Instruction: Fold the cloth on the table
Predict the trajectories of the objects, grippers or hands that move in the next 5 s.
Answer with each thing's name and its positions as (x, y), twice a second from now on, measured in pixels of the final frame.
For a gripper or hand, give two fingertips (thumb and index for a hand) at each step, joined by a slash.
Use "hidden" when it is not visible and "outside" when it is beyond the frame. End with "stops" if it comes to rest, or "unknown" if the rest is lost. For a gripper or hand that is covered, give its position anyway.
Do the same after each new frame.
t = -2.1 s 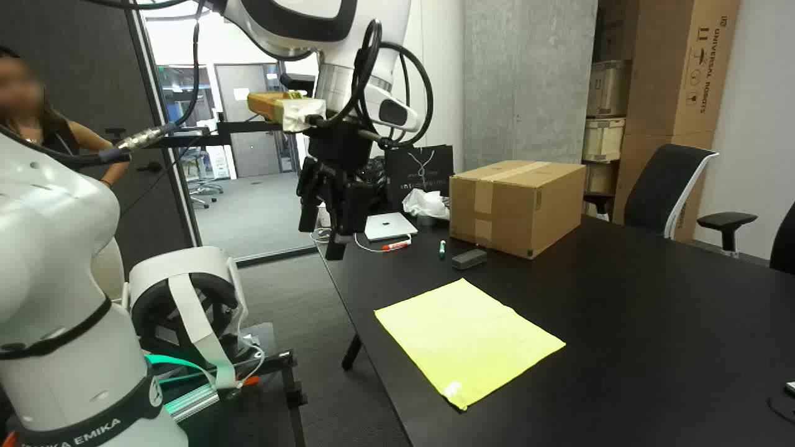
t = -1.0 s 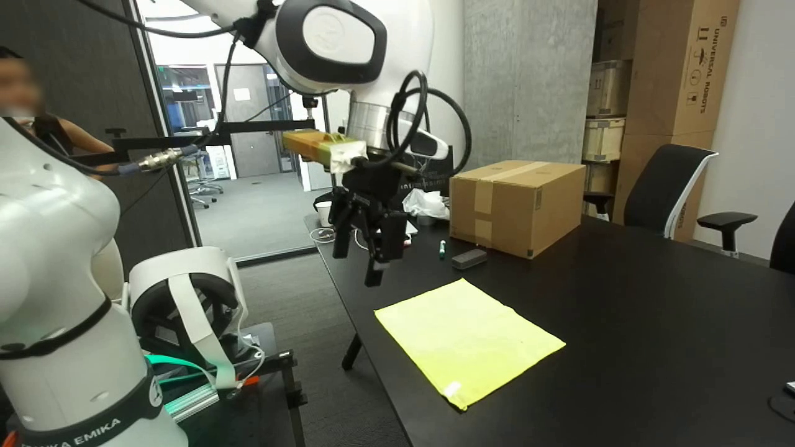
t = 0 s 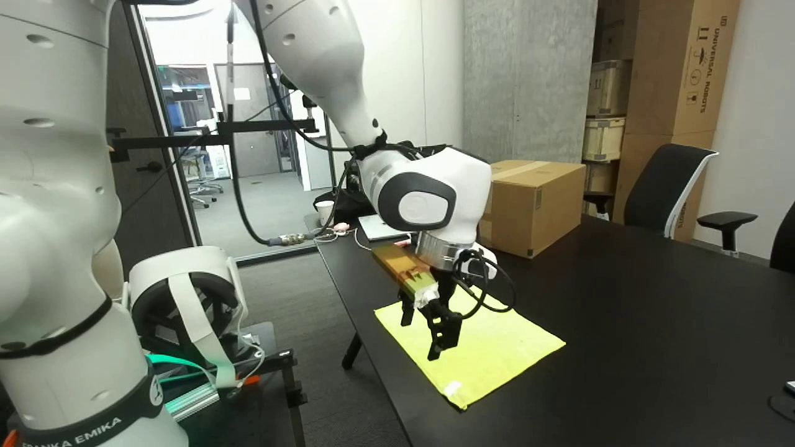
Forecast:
gripper: (433, 359)/(406, 328) (441, 375)/(417, 343) (448, 393)/(428, 358) (458, 402)/(442, 366) (461, 411)/(448, 375) (462, 412)/(452, 378) (463, 404)/(457, 384) (462, 397)/(461, 391) (464, 404)/(462, 399) (468, 399)/(465, 395) (485, 372)/(483, 368)

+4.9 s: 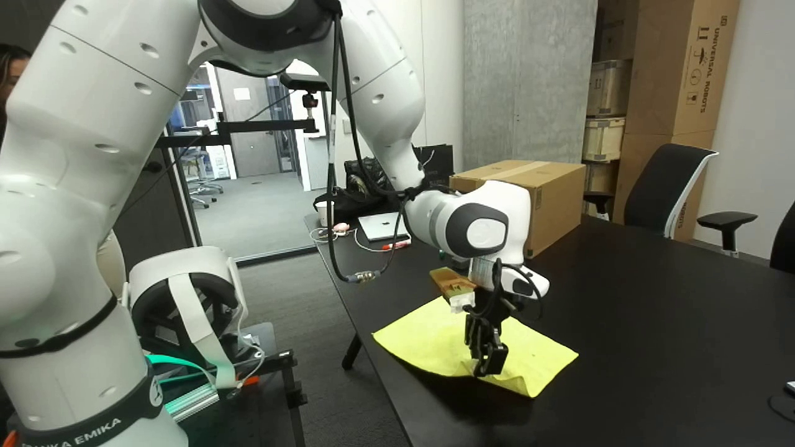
yellow cloth: (475, 346) (478, 341) (482, 339) (485, 335) (474, 327) (452, 323) (439, 323) stops
human hand: outside outside outside outside (122, 216)/(125, 221) outside outside outside outside (109, 235)/(114, 239) (121, 238)/(127, 243)
gripper: (480, 381)/(477, 377) (498, 351)/(495, 348) (513, 338)/(511, 334) (513, 319)/(510, 316) (473, 306)/(469, 303) (419, 299)/(415, 297) (405, 295)/(401, 293) (403, 303)/(398, 301) (411, 304)/(389, 297) (422, 300)/(392, 290) (443, 302)/(417, 294)

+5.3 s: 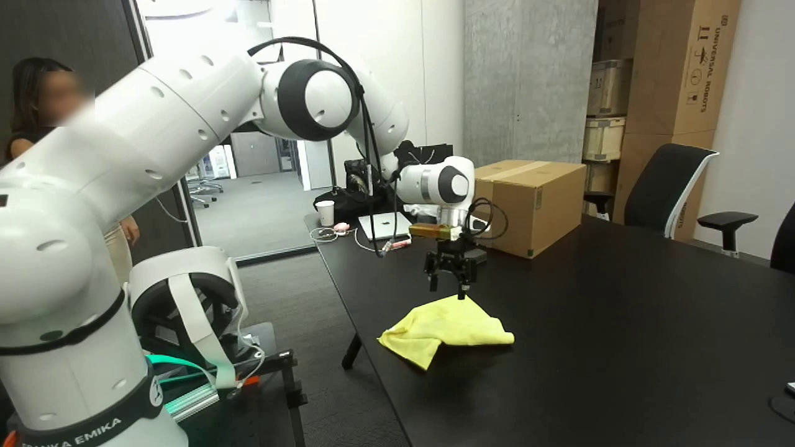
gripper: (461, 300)/(435, 292) (494, 299)/(467, 291) (511, 316)/(483, 305) (514, 321)/(485, 310) (522, 324)/(493, 311) (524, 325)/(495, 309) (516, 325)/(488, 310) (512, 328)/(483, 312) (503, 337)/(474, 321) (497, 335)/(468, 319) (488, 335)/(467, 323)

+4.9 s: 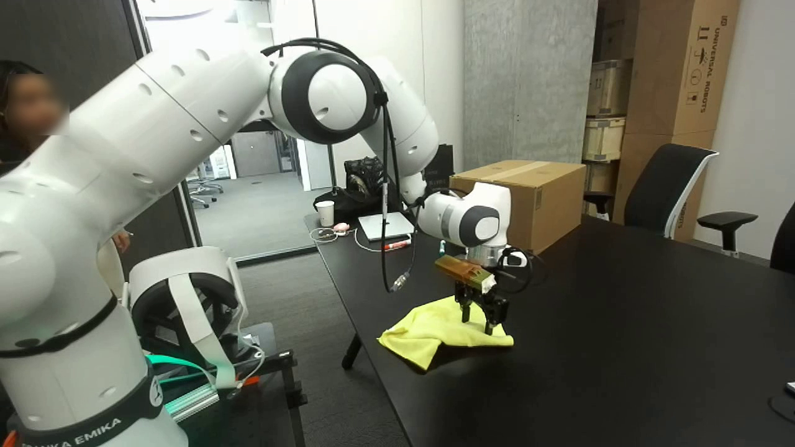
yellow cloth: (442, 329) (442, 329) (442, 329) (442, 329) (442, 329) (441, 329) (441, 328) (439, 323) (428, 320) (420, 318) (419, 319)
gripper: (489, 335)/(467, 322) (485, 335)/(467, 325) (483, 328)/(467, 320) (478, 330)/(463, 321) (476, 331)/(464, 325) (471, 330)/(469, 329) (472, 329)/(470, 328) (473, 303)/(472, 302) (445, 281)/(444, 281) (413, 282)/(411, 282) (414, 291)/(400, 287)

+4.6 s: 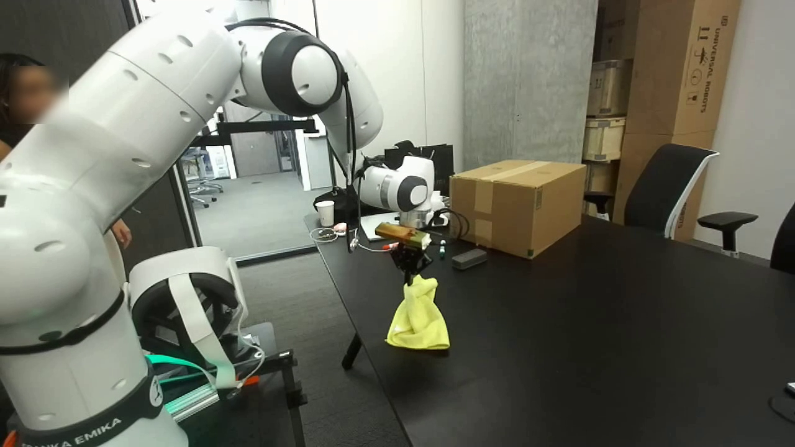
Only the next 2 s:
gripper: (410, 285)/(408, 284) (418, 291)/(400, 286) (453, 291)/(422, 282) (444, 296)/(409, 279) (413, 257)/(381, 237)

